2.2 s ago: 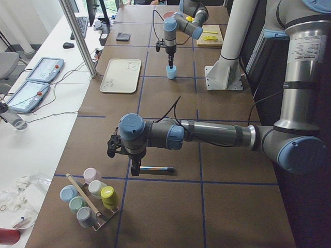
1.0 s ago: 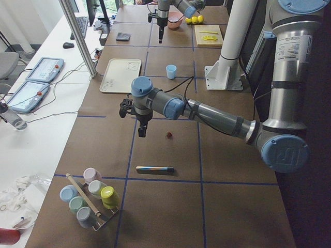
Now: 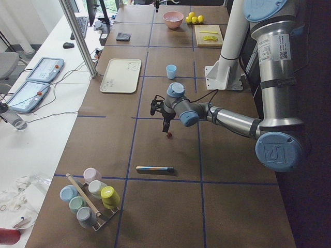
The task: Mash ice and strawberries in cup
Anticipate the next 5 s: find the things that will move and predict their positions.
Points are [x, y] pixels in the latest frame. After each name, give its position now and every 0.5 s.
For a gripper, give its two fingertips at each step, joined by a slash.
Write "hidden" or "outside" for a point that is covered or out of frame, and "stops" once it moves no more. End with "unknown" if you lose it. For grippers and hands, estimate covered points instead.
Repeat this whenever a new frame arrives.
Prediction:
small red strawberry: [169, 135] [169, 135] [169, 135] [169, 135] [169, 134] [169, 131] [170, 127] [170, 122] [166, 97] [166, 78] [167, 68]
robot's left gripper: [163, 131]/[165, 119] [165, 135]/[167, 123] [167, 139]/[169, 127] [168, 139]/[169, 128] [168, 139]/[169, 129] [168, 138]/[169, 131] [168, 135]/[169, 131] [170, 125]/[170, 121] [165, 98]/[166, 95] [164, 78]/[164, 74] [168, 69]/[167, 66]
robot's right gripper: [156, 14]/[155, 9] [159, 9]/[157, 4] [159, 9]/[157, 3] [159, 9]/[157, 3] [159, 9]/[157, 3] [159, 9]/[157, 3] [159, 9]/[157, 3] [159, 7]/[157, 2] [160, 2]/outside [167, 3]/outside [167, 2]/outside

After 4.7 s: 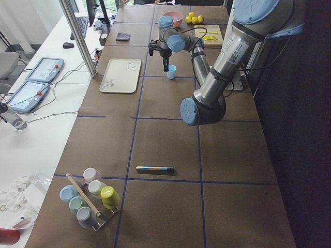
small red strawberry: [166, 70] [168, 66] [169, 62] hidden hidden hidden hidden hidden hidden hidden hidden
robot's left gripper: [165, 73]/[165, 70] [169, 67]/[169, 64] [169, 63]/[169, 60] [170, 66]/[169, 63] [171, 68]/[170, 65] [172, 67]/[171, 65] [173, 69]/[172, 61] [175, 66]/[174, 57] [171, 76]/[172, 67] [161, 93]/[164, 83] [149, 113]/[153, 102]

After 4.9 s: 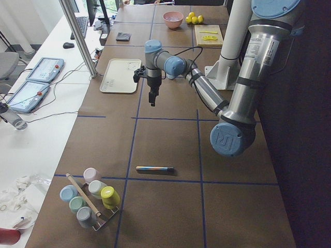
robot's left gripper: [152, 107]/[156, 97] [141, 131]/[145, 119] [133, 156]/[137, 142] [135, 173]/[138, 158] [136, 176]/[137, 161] [139, 175]/[140, 160] [140, 175]/[142, 160] [142, 174]/[144, 160] [142, 174]/[144, 160] stops

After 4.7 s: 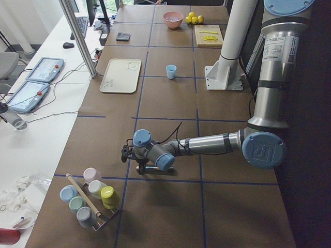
steel muddler with black tip: [155, 169] [155, 168] [155, 167] [154, 162] [150, 147] [148, 120] [148, 92] [147, 63] [151, 56] [156, 54] [159, 53]
robot's left gripper: [143, 173]/[144, 162] [143, 172]/[144, 163] [143, 170]/[144, 164] [142, 168]/[143, 163] [139, 155]/[140, 150] [131, 123]/[132, 119] [123, 89]/[126, 85] [132, 58]/[134, 54] [142, 43]/[145, 40] [147, 48]/[149, 44] [159, 45]/[161, 42]

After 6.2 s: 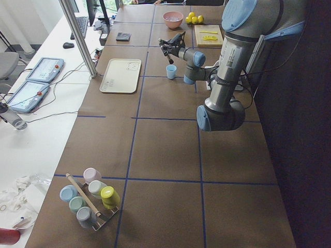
steel muddler with black tip: [166, 52] [164, 54] [165, 56] [166, 58] [166, 59] [167, 60] [167, 61] [167, 60] [168, 57] [169, 54] [167, 43]
robot's left gripper: [159, 45]/[161, 42] [157, 47]/[160, 44] [158, 48]/[161, 46] [159, 50]/[162, 47] [160, 52]/[162, 49] [160, 53]/[163, 50] [160, 54]/[163, 51] [161, 54]/[163, 51] [162, 55]/[164, 52] [162, 50]/[165, 48] [163, 34]/[166, 31]

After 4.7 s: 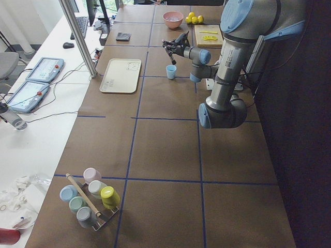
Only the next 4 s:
steel muddler with black tip: [169, 52] [165, 37] [158, 44] [150, 54] [148, 73] [156, 105] [155, 128] [154, 148] [154, 160]
robot's left gripper: [162, 45]/[165, 43] [161, 26]/[164, 23] [148, 31]/[150, 28] [134, 51]/[137, 48] [134, 78]/[136, 74] [141, 102]/[142, 98] [144, 128]/[144, 124] [140, 148]/[141, 144] [141, 163]/[142, 158]

